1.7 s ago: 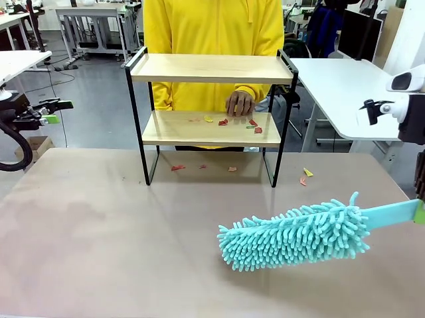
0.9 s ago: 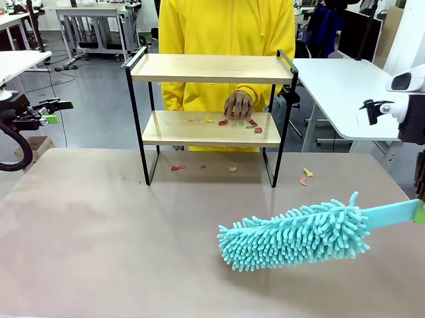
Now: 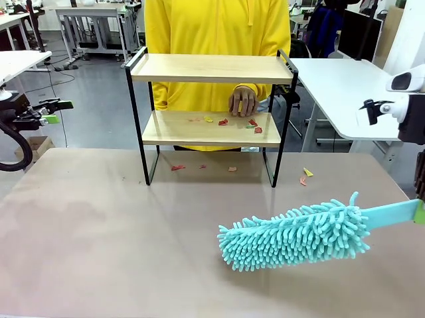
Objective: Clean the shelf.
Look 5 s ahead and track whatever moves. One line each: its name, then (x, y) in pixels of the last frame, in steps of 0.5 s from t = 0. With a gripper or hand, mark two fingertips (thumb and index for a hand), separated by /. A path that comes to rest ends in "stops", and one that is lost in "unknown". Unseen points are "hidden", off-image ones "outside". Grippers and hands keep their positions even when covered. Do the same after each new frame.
turquoise microfiber duster: (315, 233) (311, 229) (270, 184) (244, 166) (227, 155) (187, 128) (171, 120) (170, 118) (167, 120) (167, 121) (192, 117)
robot's right gripper: (422, 220)/(423, 223) (419, 218)/(420, 221) (350, 193)/(347, 194) (281, 178)/(275, 177) (283, 179)/(278, 179) (210, 153)/(203, 151) (173, 155)/(167, 154) (171, 152)/(165, 151) (163, 157)/(158, 156) (163, 159)/(157, 158) (182, 152)/(177, 151)

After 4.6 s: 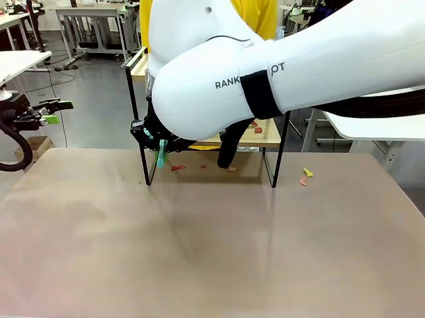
turquoise microfiber duster: (167, 121) (198, 116) (243, 116) (272, 116) (273, 116) (268, 118) (277, 145) (301, 189) (325, 233) (321, 235) (321, 235)
red paper scrap: (253, 123) (253, 123) hidden hidden (282, 166) stops
green paper scrap: (250, 127) (250, 127) hidden hidden (278, 172) stops
red paper scrap: (258, 130) hidden hidden hidden (299, 176) stops
robot's right gripper: (163, 159)/(157, 158) (191, 151)/(186, 149) (241, 152)/(236, 150) (289, 148)/(284, 147) (288, 148)/(283, 147) (292, 139)/(286, 139) (336, 165)/(332, 166) (381, 211)/(380, 214) (424, 225)/(424, 228) (421, 227)/(421, 230) (421, 227)/(421, 230)

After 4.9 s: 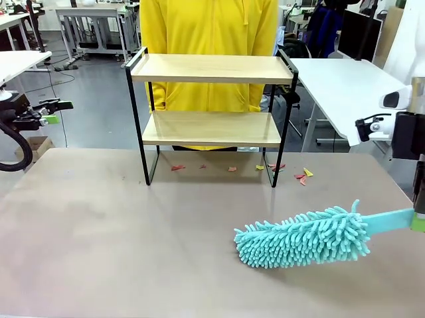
turquoise microfiber duster: (321, 235) (321, 235) (321, 235) (321, 235) (321, 235) (321, 235) (321, 235) (314, 229) (272, 199) (227, 183) (209, 178)
hand on the left: outside outside (195, 151)/(191, 156) (196, 149)/(191, 154) (197, 147)/(192, 151) (194, 148)/(189, 152) (191, 149)/(185, 154) (186, 148)/(177, 151) (188, 148)/(180, 152) (186, 148)/(176, 152) outside
robot's right gripper: (421, 227)/(421, 230) (421, 227)/(421, 230) (421, 227)/(421, 230) (421, 227)/(421, 230) (421, 227)/(421, 230) (421, 227)/(421, 230) (421, 227)/(421, 230) (419, 227)/(419, 230) (336, 206)/(332, 208) (257, 208)/(251, 209) (257, 210)/(251, 210)

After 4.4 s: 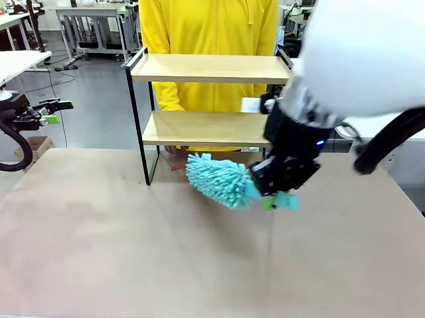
turquoise microfiber duster: (231, 184) (212, 179) (194, 174) (175, 168) (171, 171) (170, 176) (174, 178) (199, 177) (238, 174) (268, 173) (262, 174)
robot's right gripper: (268, 206)/(262, 207) (256, 210)/(250, 211) (227, 206)/(221, 207) (183, 199)/(177, 199) (173, 198)/(168, 198) (170, 210)/(165, 210) (170, 212)/(166, 212) (201, 214)/(196, 213) (247, 210)/(242, 208) (280, 210)/(275, 209) (272, 207)/(267, 207)

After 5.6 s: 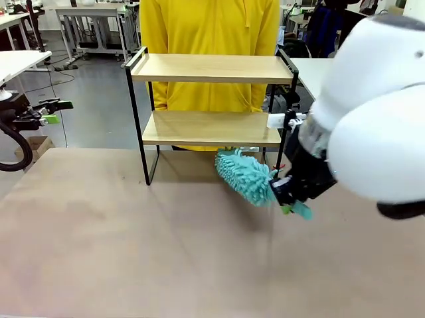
turquoise microfiber duster: (254, 182) (279, 186) (301, 183) (313, 173) (311, 177) (311, 177) (309, 175) (300, 164) (274, 144) (268, 152) (264, 150)
robot's left gripper: (59, 120)/(72, 105) (59, 120)/(72, 105) (59, 120)/(72, 105) (59, 120)/(72, 105) (59, 120)/(72, 105) (59, 120)/(72, 105) (59, 120)/(72, 105) (49, 117)/(65, 103) (41, 132)/(62, 118) (70, 149)/(84, 137) (77, 157)/(90, 143)
robot's right gripper: (289, 209)/(283, 210) (359, 201)/(355, 203) (386, 167)/(385, 170) (404, 155)/(404, 157) (401, 157)/(401, 159) (401, 157)/(401, 159) (401, 157)/(401, 159) (384, 149)/(384, 151) (354, 135)/(356, 137) (351, 144)/(354, 146) (348, 144)/(350, 146)

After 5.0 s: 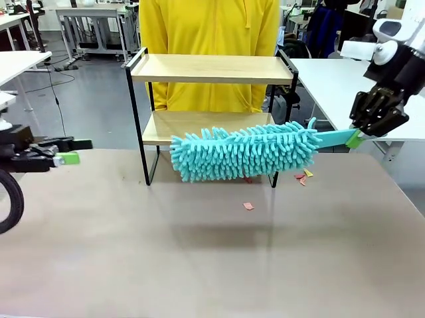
turquoise microfiber duster: (264, 150) (264, 151) (265, 154) (266, 158) (267, 160) (267, 161) (268, 164) (268, 166) (268, 168) stops
robot's left gripper: (77, 157)/(90, 143) (115, 157)/(122, 140) (143, 158)/(144, 138) (174, 178)/(173, 156) (187, 184)/(189, 161) (203, 185)/(203, 161) (218, 192)/(217, 167) (229, 195)/(227, 178) (232, 186)/(231, 178) (231, 181)/(230, 176) (228, 179)/(227, 175)
robot's right gripper: (348, 144)/(350, 146) (339, 151)/(342, 153) (339, 157)/(342, 160) (339, 156)/(342, 159) (340, 156)/(342, 159) (340, 156)/(342, 159) (340, 156)/(343, 159) (340, 157)/(343, 159) (341, 157)/(344, 159) (341, 158)/(344, 161) (336, 148)/(355, 165)

